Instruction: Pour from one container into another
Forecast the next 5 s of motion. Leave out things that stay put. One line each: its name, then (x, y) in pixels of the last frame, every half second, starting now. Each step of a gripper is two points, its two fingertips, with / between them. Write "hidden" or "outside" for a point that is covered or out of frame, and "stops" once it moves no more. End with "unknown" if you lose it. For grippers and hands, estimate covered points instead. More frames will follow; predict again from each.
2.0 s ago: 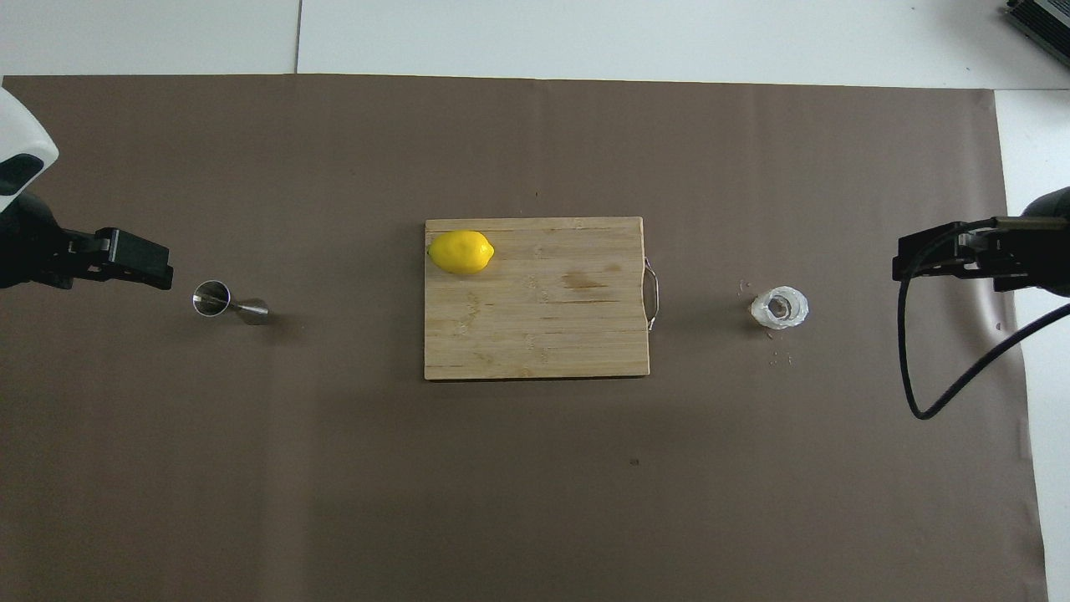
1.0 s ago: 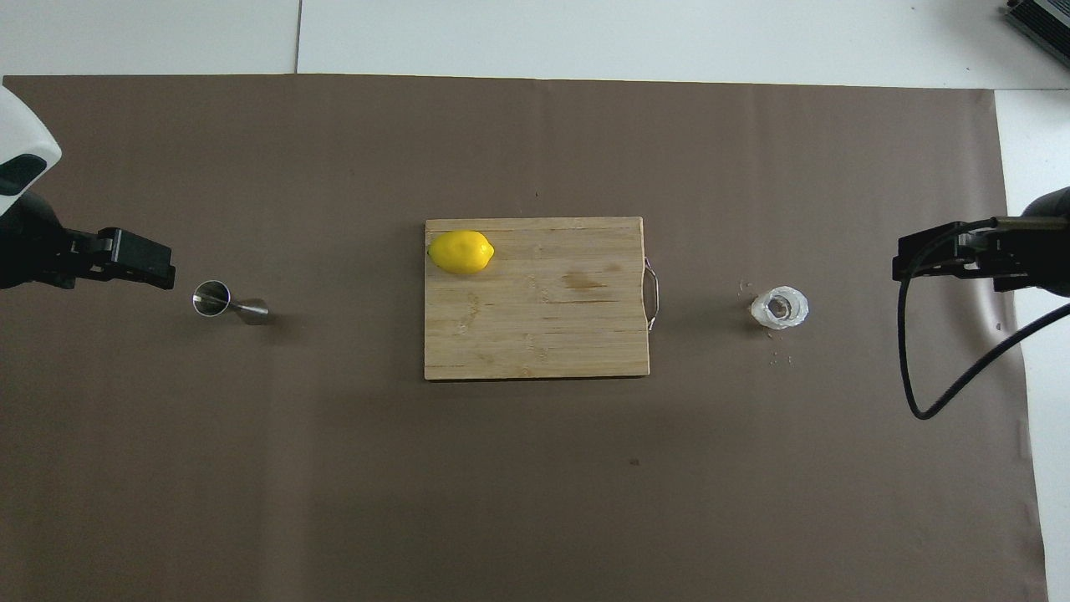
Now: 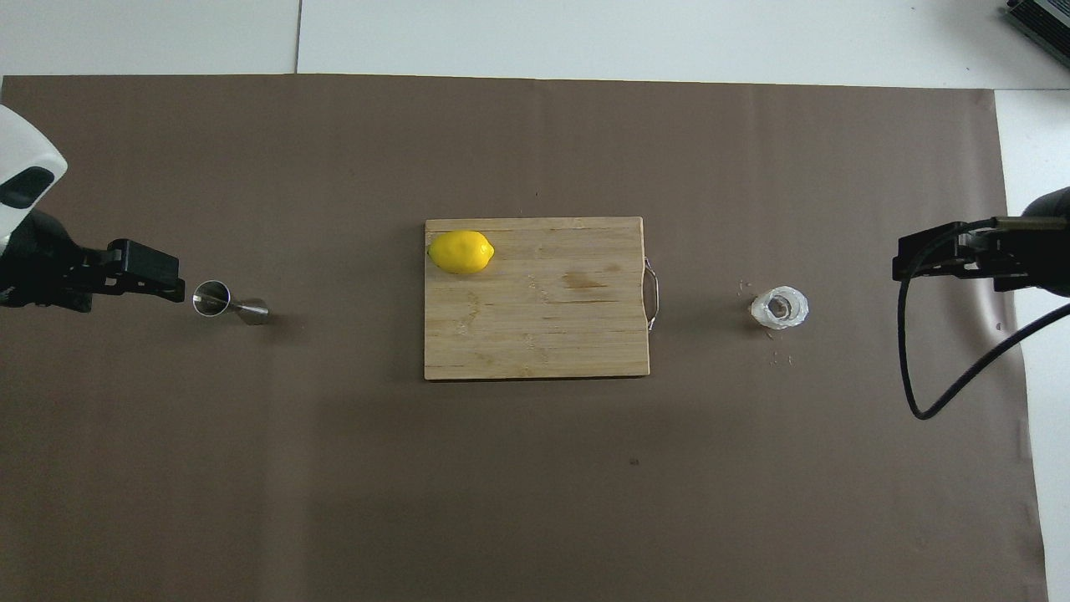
robot's left gripper: (170, 293)/(85, 308) (173, 275)/(115, 325) (184, 263)/(170, 334) (170, 264)/(192, 327) (167, 283)/(206, 332) (191, 279)/(237, 321) (179, 278)/(229, 317) (180, 279)/(229, 316) (190, 282)/(231, 310) stops

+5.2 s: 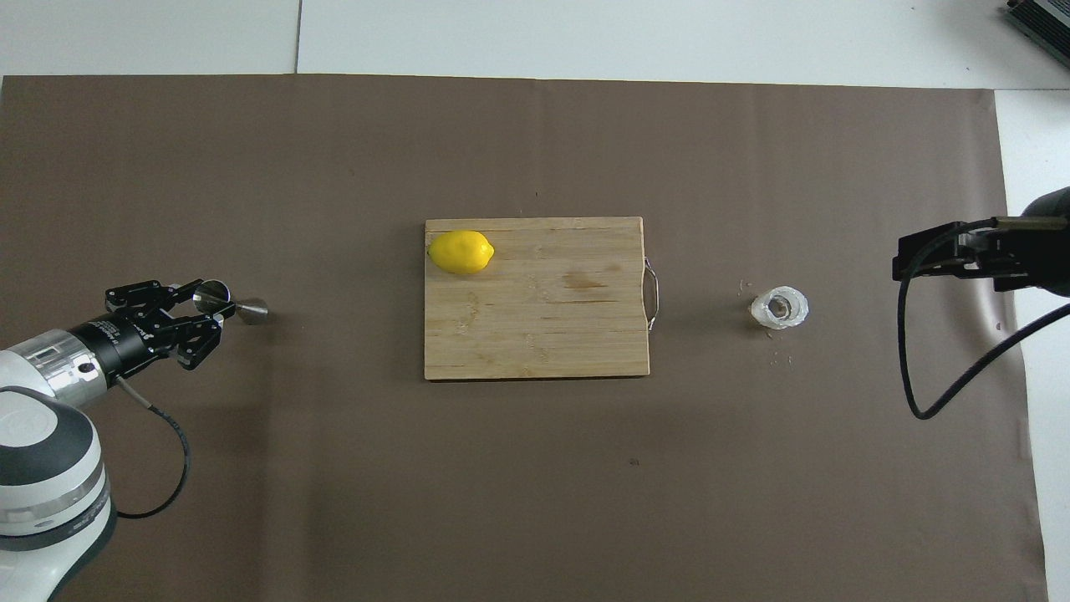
steel jigger: (229, 303) (230, 303) (234, 300) (259, 278) (374, 249) (511, 268) (588, 284) (609, 297) stops
robot's left gripper: (198, 284)/(226, 303) (200, 283)/(228, 303) (207, 274)/(234, 295) (277, 233)/(302, 262) (406, 228)/(432, 262) (538, 252)/(567, 283) (582, 258)/(609, 286) (599, 277)/(625, 305) (597, 284)/(624, 313) (589, 268)/(635, 319) (552, 221)/(597, 280)

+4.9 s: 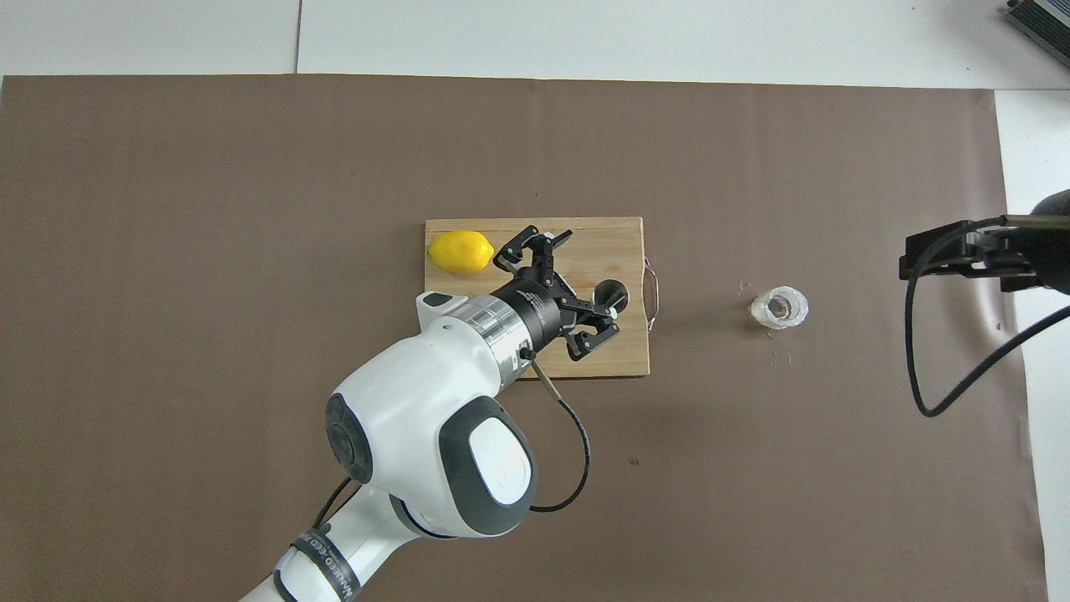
small clear glass: (779, 308) (779, 308) (779, 308) (779, 308) (779, 308) (779, 308) (779, 308) (779, 308) (779, 305) (777, 304) (752, 288)
robot's left gripper: (566, 233)/(615, 289) (506, 200)/(533, 269) (477, 207)/(469, 278) (410, 229)/(364, 281) (348, 266)/(278, 288) (280, 273)/(202, 277) (237, 265)/(154, 271) (172, 267)/(84, 270) (133, 290)/(38, 288) (125, 296)/(29, 294) (116, 293)/(17, 292)
robot's right gripper: (1004, 279)/(908, 268) (998, 288)/(904, 285) (980, 280)/(903, 316) (939, 269)/(889, 330) (872, 267)/(844, 326) (820, 256)/(809, 315) (795, 273)/(789, 330) (783, 281)/(779, 337) (779, 287)/(776, 329) (774, 293)/(772, 322) (754, 273)/(751, 304)

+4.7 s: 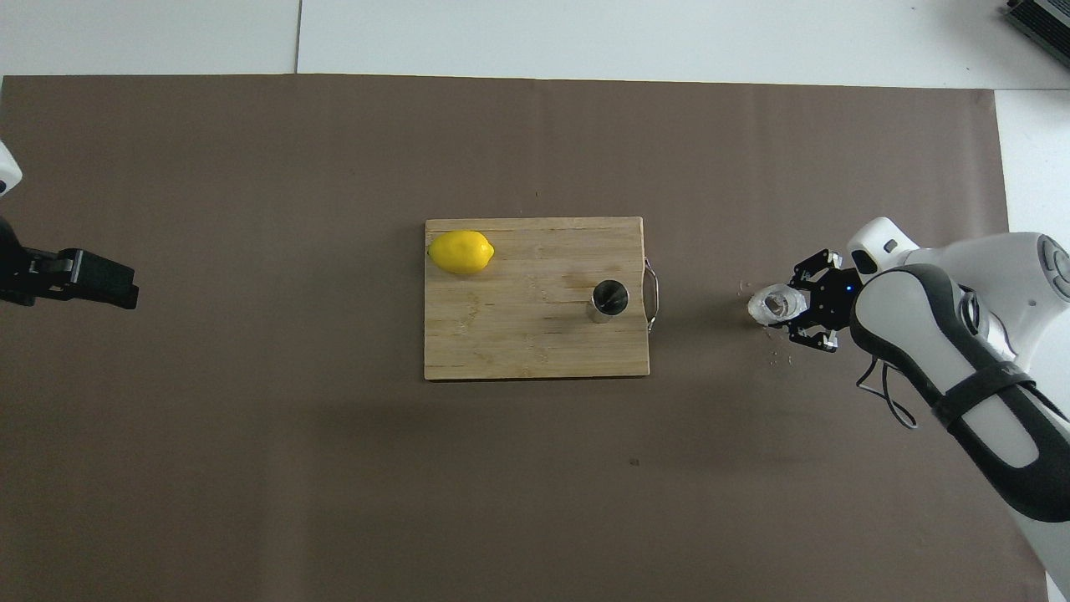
small clear glass: (776, 304) (741, 281) (715, 270) (689, 266) (672, 268) hidden (670, 269) (665, 272) (666, 275) (659, 284) (650, 290)
robot's right gripper: (769, 289)/(767, 319) (741, 267)/(738, 299) (722, 255)/(719, 289) (691, 254)/(687, 289) (678, 254)/(676, 291) (666, 250)/(668, 287) (661, 251)/(667, 288) (656, 255)/(663, 292) (651, 263)/(658, 299) (651, 266)/(658, 301) (640, 269)/(650, 303)

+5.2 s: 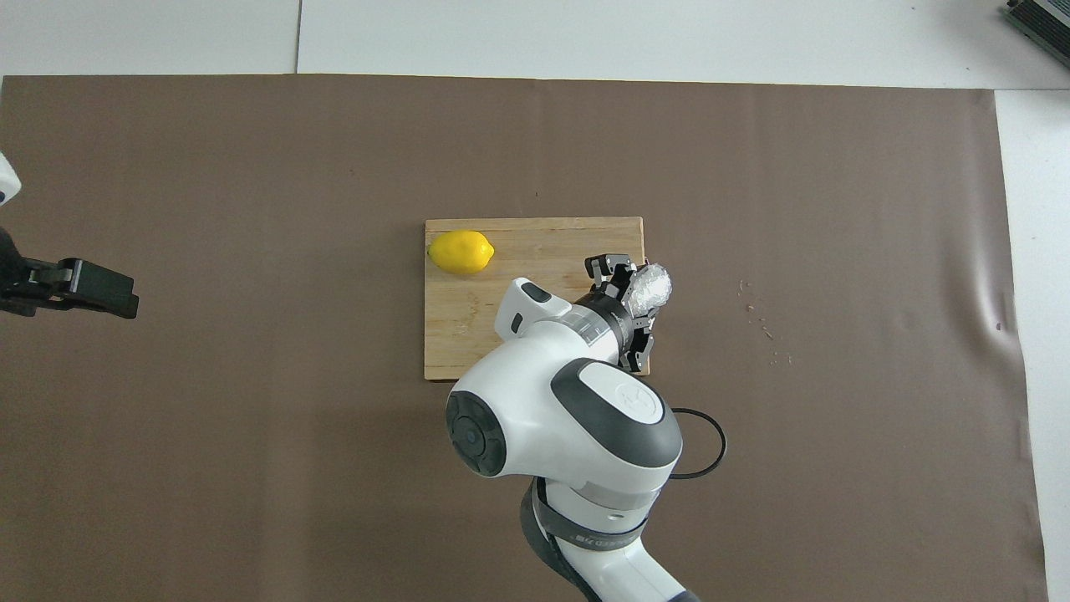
small clear glass: (647, 291) (654, 286) (669, 284) hidden (737, 268) (762, 272) (791, 286) (805, 299) stops
robot's right gripper: (640, 268)/(650, 303) (647, 265)/(654, 300) (663, 263)/(665, 300) (678, 264)/(675, 301) (733, 257)/(731, 291) (786, 266)/(787, 297) (787, 281)/(790, 310) (803, 288)/(806, 317) (809, 272)/(813, 329) (823, 261)/(807, 320) (878, 226)/(838, 281)

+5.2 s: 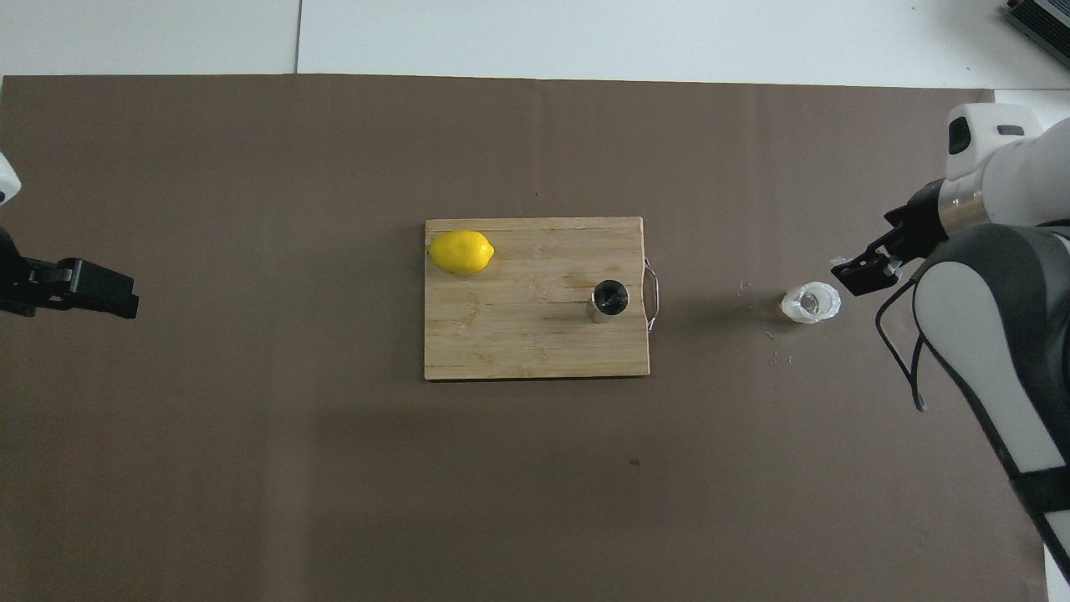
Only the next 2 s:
robot's right gripper: (890, 220)/(839, 269) (932, 231)/(856, 251) (997, 266)/(905, 260) (1025, 267)/(929, 260) (1014, 279)/(920, 271)

